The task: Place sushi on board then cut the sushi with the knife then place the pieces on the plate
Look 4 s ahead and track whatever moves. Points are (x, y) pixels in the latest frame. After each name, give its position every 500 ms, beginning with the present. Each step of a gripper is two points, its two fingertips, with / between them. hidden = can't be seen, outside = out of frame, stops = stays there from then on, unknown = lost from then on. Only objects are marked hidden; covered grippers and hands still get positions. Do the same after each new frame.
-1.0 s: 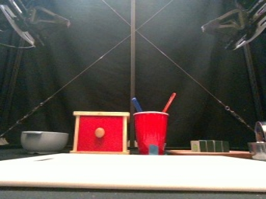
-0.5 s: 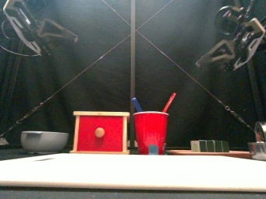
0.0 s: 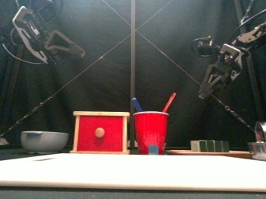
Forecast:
green toy sushi roll: (210, 146) (210, 146) (210, 146) (210, 146) (209, 146) (206, 142) (202, 116) (196, 111) (191, 106)
left gripper: (84, 54)/(82, 56) (85, 57)/(83, 59) (85, 57)/(83, 59) (84, 59)/(81, 61) (84, 60)/(81, 61) (84, 60)/(81, 61) (84, 60)/(81, 61) (83, 62)/(80, 63) (82, 63)/(79, 65)
right gripper: (201, 97)/(203, 98) (202, 116)/(206, 116) (213, 134)/(204, 133) (215, 143)/(204, 140) (213, 150)/(207, 148) (210, 141)/(205, 140) (204, 115)/(202, 114) (193, 107)/(199, 107) (184, 101)/(198, 101)

